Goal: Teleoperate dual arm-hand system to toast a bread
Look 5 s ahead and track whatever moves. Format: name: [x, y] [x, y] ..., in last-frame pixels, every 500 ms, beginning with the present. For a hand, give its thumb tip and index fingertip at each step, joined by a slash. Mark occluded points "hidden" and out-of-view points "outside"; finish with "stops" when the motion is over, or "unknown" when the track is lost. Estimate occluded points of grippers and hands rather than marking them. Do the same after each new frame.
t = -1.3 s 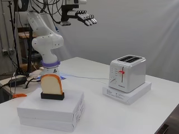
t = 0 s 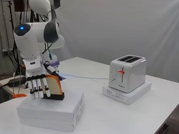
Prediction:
slice of bread: [52, 86] [52, 86] [54, 87] [107, 50] [123, 48] [136, 46] [134, 56] [133, 60] stops
black rectangular holder: [53, 96] [53, 96] [54, 96] [57, 96] stops
white paper ream: [51, 104] [51, 104] [52, 104] [56, 104] stops
five-fingered robot hand: [61, 80]/[49, 96] [62, 75]/[53, 88] [53, 80]/[50, 85] [106, 44]/[110, 40] [122, 44]/[128, 42] [135, 44]/[145, 44] [137, 43]/[146, 41] [131, 55]/[139, 56] [122, 72]/[134, 76] [119, 79]/[134, 83] [116, 87]/[130, 90]

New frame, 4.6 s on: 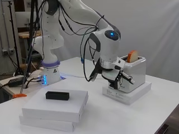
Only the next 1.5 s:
slice of bread: [133, 60] [133, 61] [133, 61] [132, 66]
five-fingered robot hand: [119, 80]/[134, 83] [116, 89]/[129, 92] [119, 76]/[131, 78] [119, 81]/[134, 84]

